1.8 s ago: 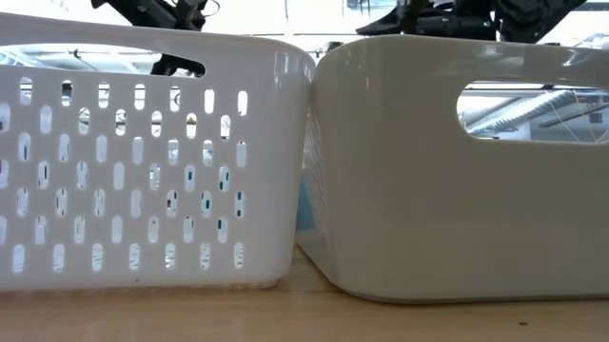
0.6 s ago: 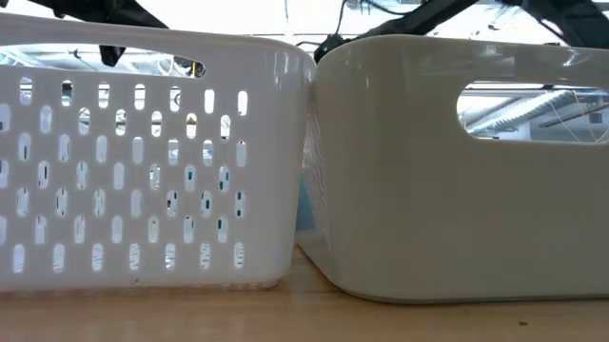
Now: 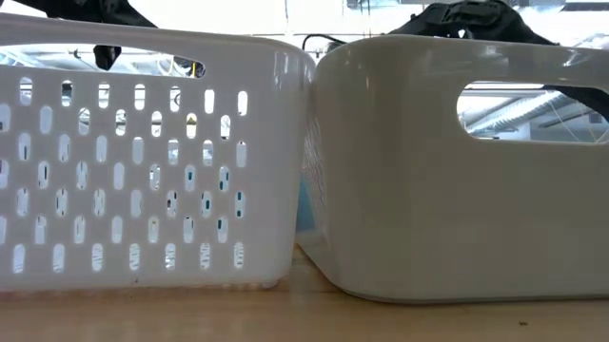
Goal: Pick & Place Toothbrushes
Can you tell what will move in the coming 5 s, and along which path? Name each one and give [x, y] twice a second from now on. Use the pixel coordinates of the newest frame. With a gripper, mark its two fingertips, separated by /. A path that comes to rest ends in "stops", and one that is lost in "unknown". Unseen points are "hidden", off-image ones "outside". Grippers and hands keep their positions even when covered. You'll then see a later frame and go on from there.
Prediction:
left gripper: [102, 68]/[108, 70] [108, 72]/[114, 74] [138, 89]/[146, 91] [182, 114]/[192, 114] [215, 132]/[227, 132] [237, 144]/[254, 144] [248, 153]/[268, 153] [255, 162]/[276, 162] [259, 163]/[280, 163] [257, 163]/[278, 163] [251, 168]/[272, 168]
right gripper: [348, 160]/[371, 160] [333, 150]/[355, 150] [285, 112]/[301, 114] [298, 68]/[307, 76] [334, 50]/[341, 58] [350, 46]/[358, 53] stops

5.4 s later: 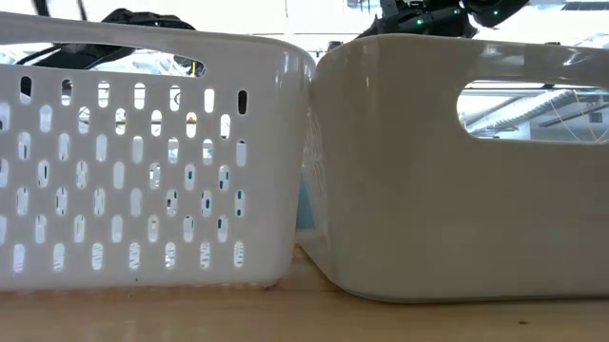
beige plastic basket: [461, 169] [461, 169] [465, 169] [469, 169] stops
left gripper: [242, 171]/[263, 171] [228, 173]/[247, 173] [228, 173]/[246, 173] [228, 173]/[245, 173] [228, 173]/[244, 173] [247, 165]/[261, 165] [263, 158]/[276, 158] [261, 144]/[274, 144] [261, 119]/[272, 119] [232, 95]/[242, 95] [255, 103]/[265, 103]
right gripper: [346, 46]/[354, 53] [346, 46]/[354, 53] [346, 49]/[354, 56] [345, 53]/[354, 59] [344, 56]/[354, 62] [348, 57]/[358, 63] [351, 58]/[361, 64] [386, 85]/[398, 89] [373, 133]/[388, 133] [373, 154]/[392, 154] [370, 161]/[391, 161]

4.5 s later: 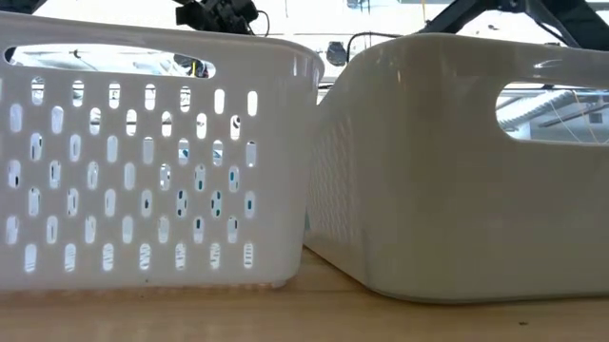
left gripper: [232, 95]/[242, 95] [255, 103]/[265, 103] [266, 106]/[275, 106] [268, 103]/[277, 103] [268, 101]/[278, 101] [266, 103]/[276, 103] [266, 103]/[276, 103] [252, 79]/[262, 79] [234, 54]/[242, 55] [213, 29]/[220, 31] [193, 10]/[197, 10]
right gripper: [373, 154]/[392, 154] [370, 161]/[391, 161] [369, 165]/[390, 165] [369, 171]/[388, 171] [371, 177]/[384, 177] [360, 167]/[371, 167] [325, 141]/[337, 143] [338, 103]/[348, 108] [333, 73]/[340, 80] [319, 48]/[325, 57] [295, 40]/[306, 48]

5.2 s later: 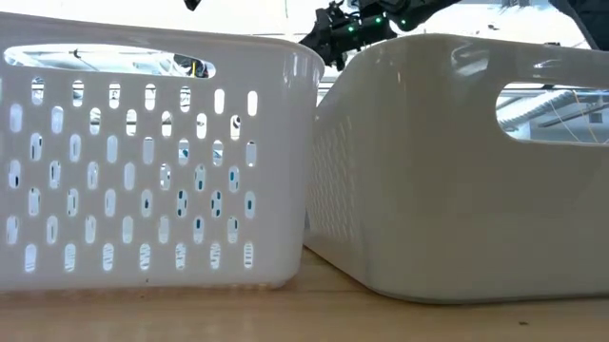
left gripper: [189, 10]/[194, 10] [189, 11]/[193, 12] [188, 11]/[193, 12] [188, 11]/[193, 12] [188, 11]/[193, 12] [189, 11]/[194, 12] [189, 11]/[194, 12] [189, 11]/[194, 12] [196, 18]/[202, 19] [204, 25]/[209, 26] [170, 28]/[177, 29]
right gripper: [297, 45]/[306, 54] [314, 32]/[321, 42] [329, 55]/[338, 63] [346, 105]/[359, 109] [363, 155]/[381, 156] [379, 175]/[398, 175] [373, 177]/[388, 177] [369, 175]/[383, 175] [362, 149]/[374, 150] [354, 123]/[365, 125] [348, 97]/[360, 99]

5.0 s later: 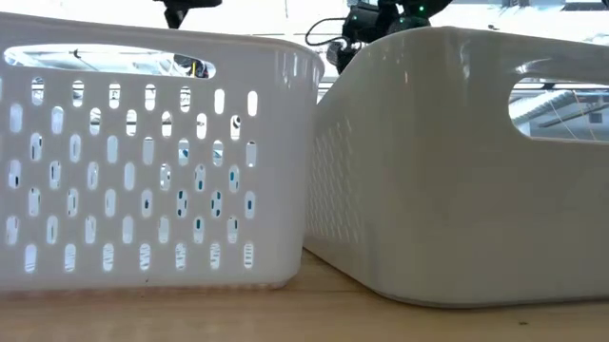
left gripper: [170, 28]/[177, 29] [128, 40]/[136, 42] [121, 53]/[129, 54] [114, 65]/[121, 67] [111, 70]/[118, 72] [111, 70]/[118, 72] [111, 70]/[118, 72] [111, 69]/[118, 71] [111, 69]/[118, 71] [111, 69]/[118, 71] [120, 80]/[129, 82]
right gripper: [348, 97]/[360, 99] [346, 89]/[358, 91] [330, 103]/[341, 105] [313, 116]/[324, 120] [300, 128]/[312, 132] [296, 138]/[309, 142] [293, 135]/[306, 139] [296, 137]/[307, 141] [299, 141]/[310, 144] [301, 118]/[312, 122] [306, 99]/[316, 105]

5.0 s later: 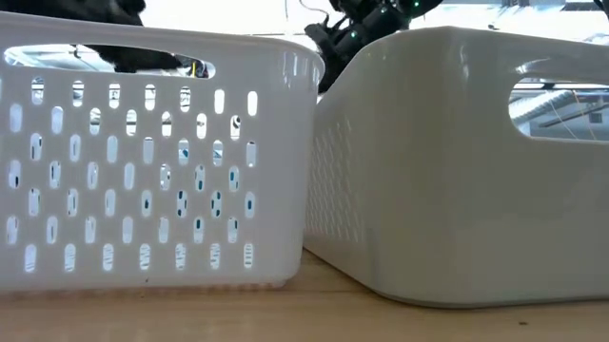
left gripper: [120, 80]/[129, 82] [165, 95]/[175, 97] [195, 110]/[208, 112] [216, 126]/[232, 126] [237, 141]/[256, 141] [233, 152]/[254, 152] [209, 163]/[232, 163] [202, 169]/[222, 169] [202, 169]/[218, 169] [222, 165]/[237, 165] [255, 165]/[268, 165]
right gripper: [306, 99]/[316, 105] [308, 95]/[317, 100] [340, 89]/[350, 95] [394, 83]/[405, 88] [448, 77]/[459, 81] [459, 76]/[470, 80] [459, 76]/[470, 80] [459, 78]/[470, 82] stops

